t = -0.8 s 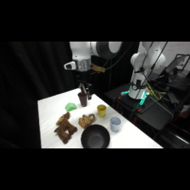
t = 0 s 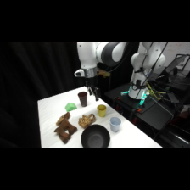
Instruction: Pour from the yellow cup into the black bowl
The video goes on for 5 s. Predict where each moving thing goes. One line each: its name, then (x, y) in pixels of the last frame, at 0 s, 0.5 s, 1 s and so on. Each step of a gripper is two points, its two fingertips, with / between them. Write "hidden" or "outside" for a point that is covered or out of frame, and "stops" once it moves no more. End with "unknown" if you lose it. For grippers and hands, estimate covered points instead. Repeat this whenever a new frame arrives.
yellow cup: (102, 111) (102, 111) (102, 111) (102, 111) (101, 111) (99, 111) (99, 108) (98, 103) (103, 105) (114, 120) (117, 126)
gripper: (91, 95)/(97, 100) (98, 96)/(104, 101) (104, 103)/(112, 108) (101, 107)/(109, 113) (102, 110)/(107, 114) (102, 112)/(102, 112) (99, 109)/(99, 109) (97, 102)/(98, 102) (106, 105)/(107, 106) (122, 122)/(123, 123) (124, 127)/(125, 127)

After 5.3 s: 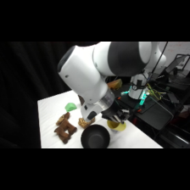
yellow cup: (116, 124) (118, 121) (119, 118) (107, 119) (89, 119) (81, 109) (81, 101) (86, 100) (88, 104) (88, 106) (89, 107)
gripper: (122, 122)/(123, 122) (125, 112)/(126, 112) (125, 111)/(126, 111) (110, 119)/(111, 119) (91, 117)/(92, 117) (82, 107)/(83, 108) (83, 100)/(84, 100) (88, 101)/(89, 102) (90, 106)/(90, 106) (89, 108)/(89, 108) (89, 107)/(91, 110)

